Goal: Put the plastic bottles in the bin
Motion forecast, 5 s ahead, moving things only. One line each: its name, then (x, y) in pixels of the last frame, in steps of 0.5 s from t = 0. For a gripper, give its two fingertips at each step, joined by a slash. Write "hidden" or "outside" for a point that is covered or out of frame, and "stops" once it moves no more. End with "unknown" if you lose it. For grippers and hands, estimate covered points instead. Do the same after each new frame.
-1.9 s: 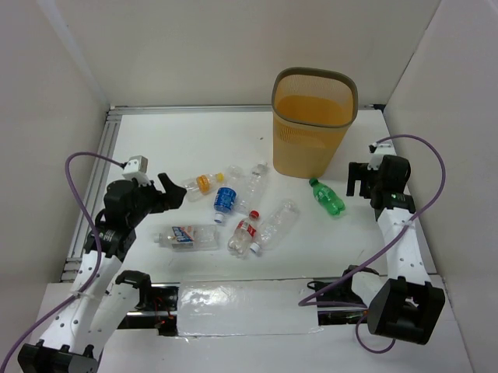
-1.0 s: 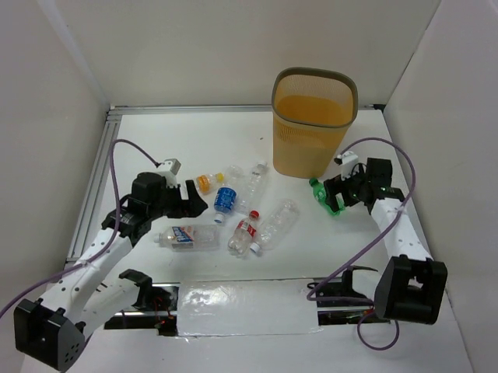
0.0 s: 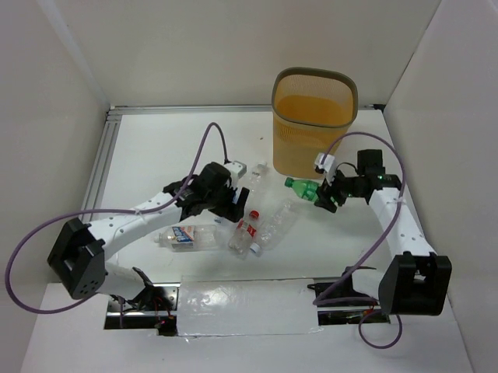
green bottle: (308, 190) (301, 113) (305, 93) (304, 134) (300, 139) stops
clear bottle with blue label: (228, 194) (227, 194) (228, 194) (228, 194) (231, 189) (230, 189) (235, 172) (262, 112) (293, 75) hidden hidden
robot's left gripper: (222, 204)/(242, 214) (210, 183)/(231, 189) (206, 190)/(227, 196) (210, 195)/(228, 199) (217, 193)/(233, 198) (216, 198)/(235, 203) (219, 195)/(235, 200) (248, 133)/(264, 140) (290, 97)/(305, 102) (285, 85)/(310, 89) (198, 148)/(225, 153)
robot's right gripper: (314, 203)/(321, 188) (299, 135)/(308, 113) (301, 94)/(321, 80) (326, 99)/(342, 86) (307, 179)/(316, 150) (304, 200)/(308, 171) (305, 221)/(304, 193) (302, 228)/(297, 199) (299, 225)/(295, 197) (295, 225)/(290, 198) (290, 233)/(278, 211)

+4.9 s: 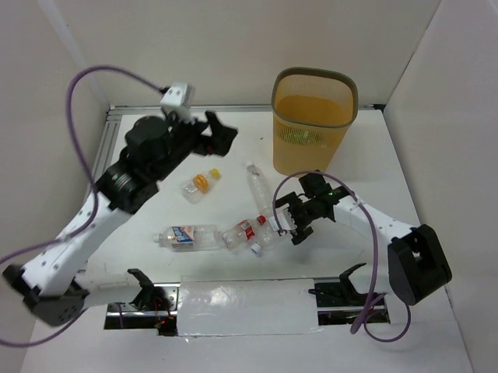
clear bottle with blue-white cap: (277, 227) (276, 228) (276, 174) (279, 107) (295, 104) (299, 114) (300, 117) stops
bottle with red cap and label: (244, 232) (241, 231) (241, 231) (241, 231) (242, 232) (242, 232) (274, 185) (295, 109) (309, 94) (310, 137) (313, 139)
robot's left gripper: (211, 124)/(238, 130) (195, 201)/(220, 207) (213, 205)/(234, 216) (228, 211)/(247, 226) (238, 225)/(256, 243) (238, 221)/(252, 234) (267, 191)/(281, 206) (284, 88)/(303, 97) (296, 73)/(320, 77) (224, 95)/(254, 105) (166, 188)/(196, 188)
robot's right gripper: (290, 232)/(278, 209) (289, 227)/(282, 217) (290, 189)/(287, 174) (298, 107)/(308, 92) (320, 100)/(344, 81) (325, 123)/(346, 101) (337, 138)/(337, 137) (334, 167)/(334, 167) (310, 198)/(324, 178) (275, 205)/(286, 190) (249, 198)/(269, 185)

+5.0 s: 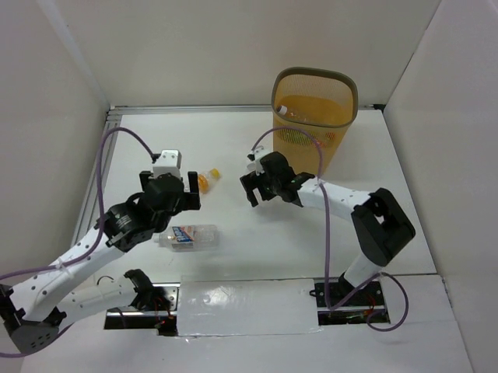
slim clear bottle with white cap: (259, 186) (246, 164) (263, 80) (309, 78) (310, 129) (310, 137) stops
small bottle with orange label and yellow cap: (199, 185) (199, 185) (199, 185) (200, 184) (202, 182) (267, 92) (311, 107) (317, 120) stops
wide clear bottle with blue-orange label: (188, 237) (188, 237) (188, 237) (188, 237) (188, 237) (188, 237) (188, 237) (188, 237) (188, 237) (189, 227) (208, 160)
robot's left gripper: (166, 189)/(196, 189) (163, 182)/(190, 185) (176, 175)/(199, 184) (192, 173)/(212, 186) (196, 174)/(209, 182) (259, 82)/(275, 95) (305, 86)/(326, 100) (256, 90)/(283, 102) (146, 169)/(175, 170) (147, 183)/(175, 185) (170, 185)/(192, 201)
robot's right gripper: (249, 198)/(269, 186) (252, 197)/(262, 190) (259, 100)/(271, 89) (306, 97)/(332, 91) (330, 117)/(354, 110) (324, 164)/(324, 164) (300, 202)/(306, 178) (264, 226)/(262, 199) (217, 243)/(213, 217) (202, 247)/(200, 230) (210, 164)/(215, 146)

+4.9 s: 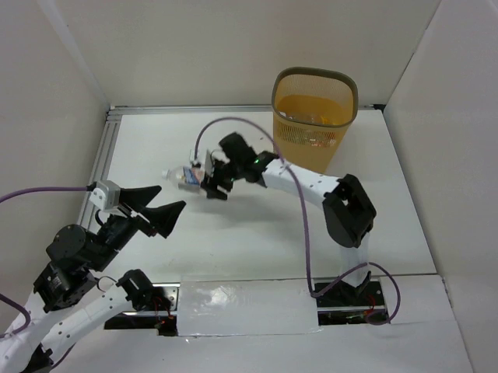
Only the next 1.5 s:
wide clear bottle with blue-orange label: (194, 179) (285, 58) (311, 81) (329, 99)
robot's left gripper: (163, 186)/(185, 200) (204, 194)/(226, 208) (216, 193)/(236, 207) (216, 189)/(236, 202)
robot's right gripper: (207, 196)/(210, 179) (275, 85)/(292, 69) (318, 98)/(341, 86) (338, 101)/(370, 94)

